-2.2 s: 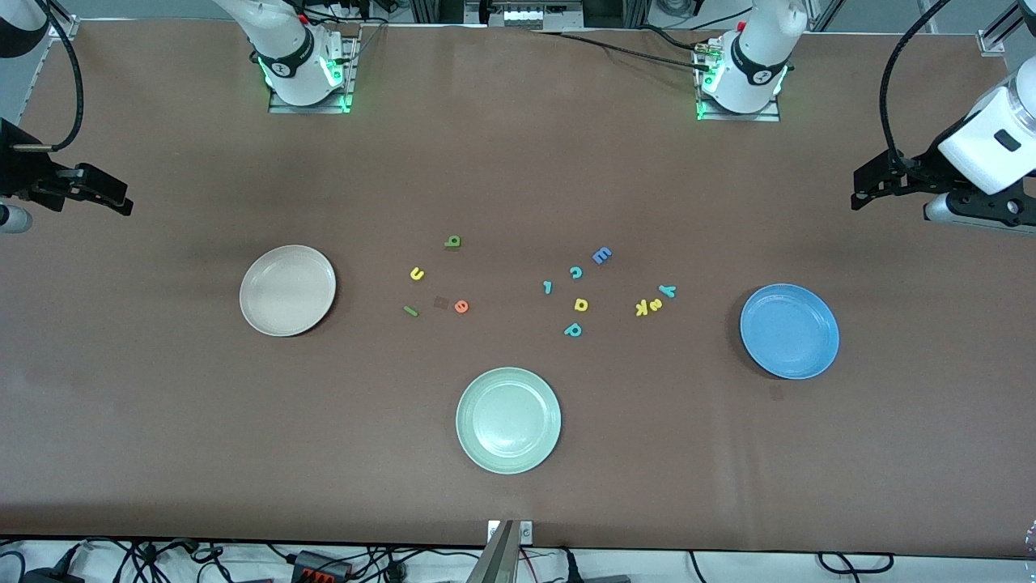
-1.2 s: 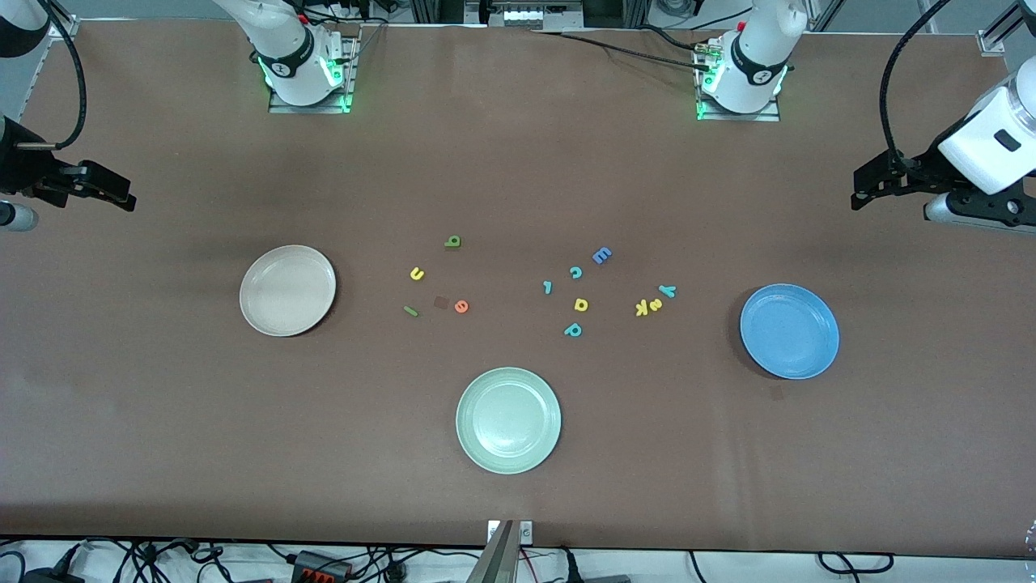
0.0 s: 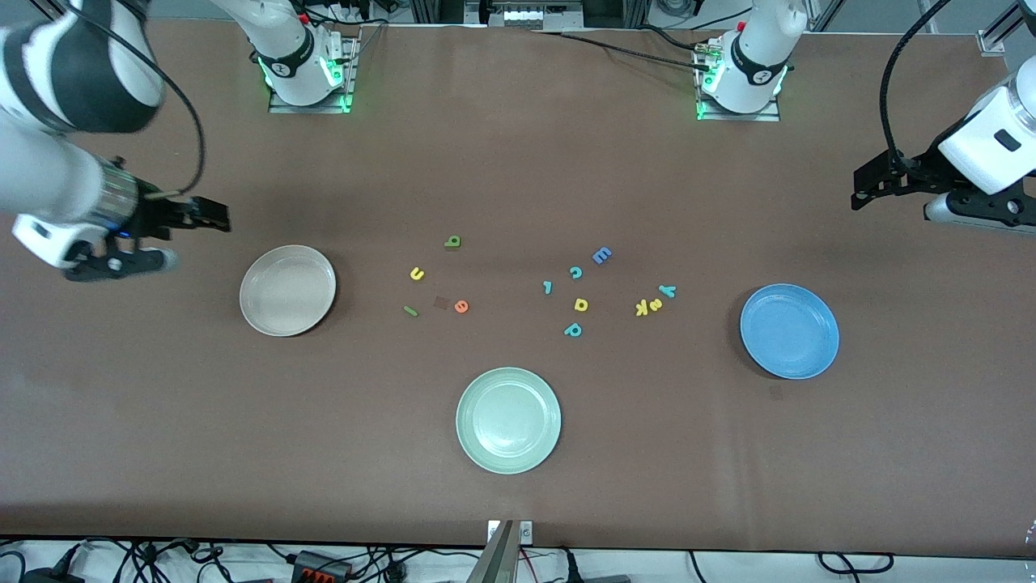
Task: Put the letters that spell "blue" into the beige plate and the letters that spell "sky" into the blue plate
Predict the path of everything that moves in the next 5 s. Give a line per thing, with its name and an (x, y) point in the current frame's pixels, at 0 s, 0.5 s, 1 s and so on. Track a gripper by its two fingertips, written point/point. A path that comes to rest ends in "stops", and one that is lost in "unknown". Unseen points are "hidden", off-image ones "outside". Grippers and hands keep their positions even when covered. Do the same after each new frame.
robot's left gripper: (855, 204)/(921, 214) (850, 208)/(915, 217) (795, 222)/(853, 234) (728, 254)/(777, 275) (706, 289)/(748, 311) (675, 291)/(705, 323) (656, 287)/(683, 318) (647, 292)/(664, 314) (655, 305)/(661, 313) (706, 306)/(713, 313) (769, 305)/(777, 311)
robot's right gripper: (176, 237)/(230, 228) (260, 261)/(309, 247) (312, 266)/(356, 250) (376, 267)/(414, 246) (391, 279)/(422, 258) (400, 284)/(426, 265) (403, 281)/(424, 264) (405, 282)/(422, 268) (410, 279)/(419, 271) (381, 290)/(392, 283) (302, 291)/(314, 287)

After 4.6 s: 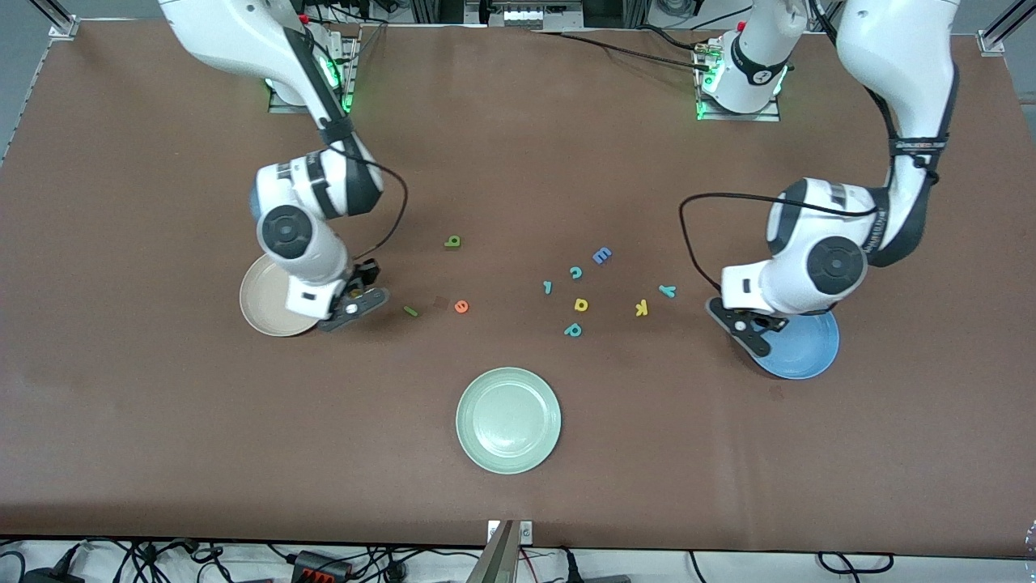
robot's left gripper: (731, 304)/(739, 312) (770, 304)/(779, 311) (744, 292)/(777, 313) (668, 292)/(710, 301) (618, 300)/(660, 303) (628, 308)/(659, 310) (638, 310)/(648, 311) (662, 314)/(673, 316) (751, 313)/(762, 316) (749, 312)/(773, 320) (703, 301)/(744, 318)
robot's right gripper: (352, 297)/(363, 291) (295, 285)/(307, 281) (276, 291)/(303, 283) (322, 299)/(365, 287) (368, 322)/(407, 302) (391, 324)/(418, 308) (397, 318)/(419, 304) (402, 317)/(415, 308) (402, 316)/(414, 309) (405, 315)/(409, 313) (325, 308)/(329, 307)

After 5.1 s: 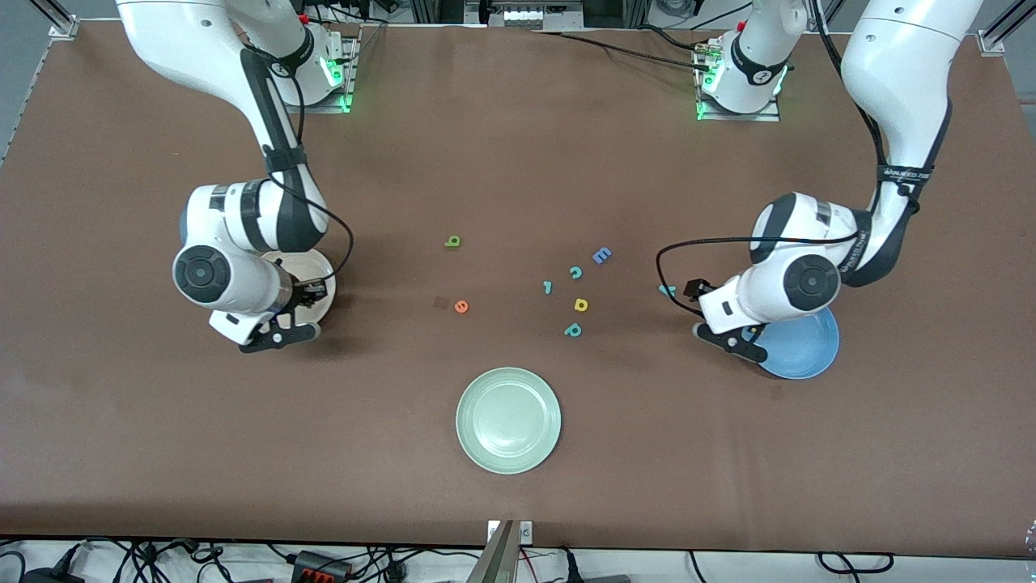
teal letter y: (667, 291) hidden hidden (667, 291) hidden hidden hidden hidden hidden hidden (780, 301)
robot's left gripper: (694, 298)/(735, 315) (672, 284)/(706, 312) (679, 274)/(695, 314) (676, 284)/(677, 310) (675, 285)/(674, 306) (673, 284)/(673, 304) (666, 287)/(665, 298) (695, 289)/(695, 301) (767, 291)/(770, 303) (794, 292)/(801, 309) (790, 276)/(810, 317)
robot's right gripper: (306, 302)/(310, 301) (299, 283)/(303, 282) (297, 282)/(325, 278) (369, 260)/(411, 256) (417, 248)/(458, 252) (437, 239)/(476, 242) (442, 241)/(471, 242) (449, 243)/(465, 243) (450, 246)/(462, 247) (407, 265)/(420, 267) (298, 273)/(312, 274)

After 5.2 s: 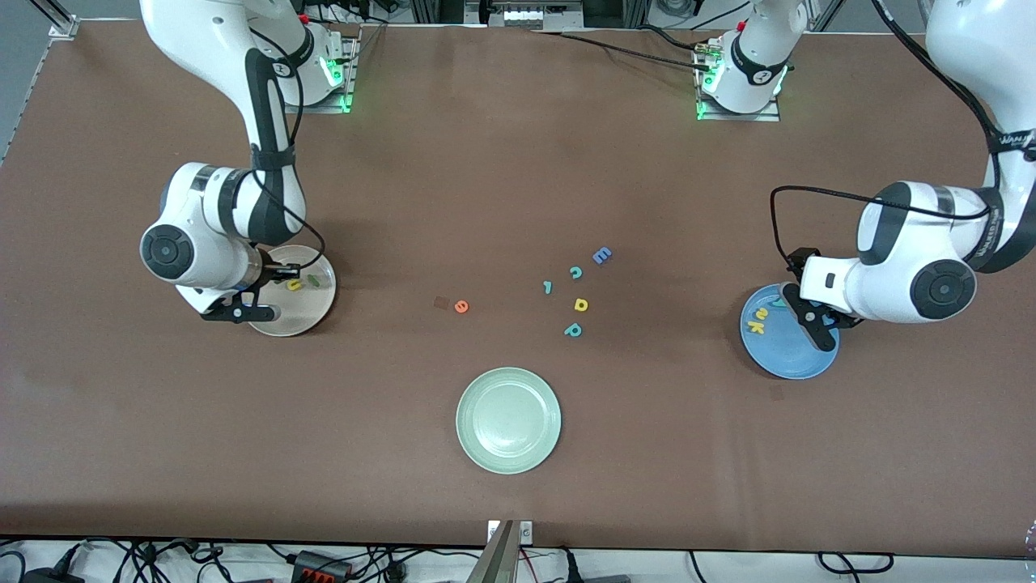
robot's left gripper: (792, 268)/(819, 307) (807, 243)/(853, 272) (808, 229)/(873, 236) (870, 227)/(933, 227) (852, 221)/(917, 226) stops
robot's right gripper: (276, 275)/(289, 276) (264, 286)/(284, 286) (278, 301)/(322, 302) (368, 299)/(410, 308) (425, 293)/(458, 304) (438, 296)/(468, 306) (445, 301)/(473, 310) (447, 301)/(473, 310) (446, 302)/(471, 310) (457, 304)/(469, 308) (427, 312)/(440, 316)

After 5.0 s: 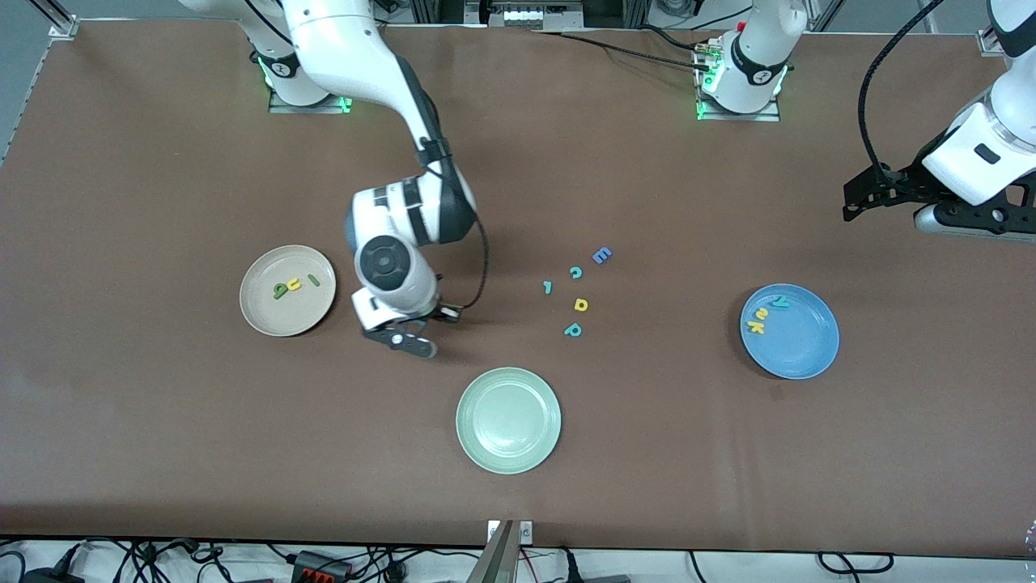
robot's right gripper: (428, 312)/(440, 316) (331, 297)/(345, 298) (297, 299)/(311, 298) (291, 303)/(305, 302) (283, 300)/(310, 298) (272, 304)/(318, 306) (277, 325)/(325, 326) (251, 327)/(305, 329) (195, 295)/(251, 302) (124, 288)/(183, 296) (38, 266)/(99, 273)

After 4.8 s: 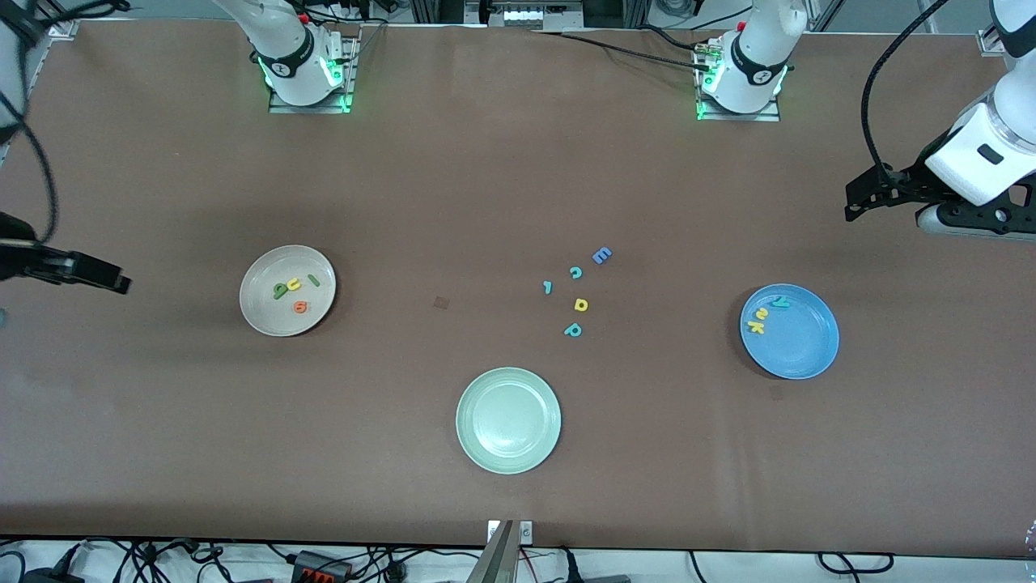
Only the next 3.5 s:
robot's right gripper: (68, 279)/(128, 288) (26, 249)/(90, 254) (55, 229)/(121, 232) (65, 206)/(129, 209) stops

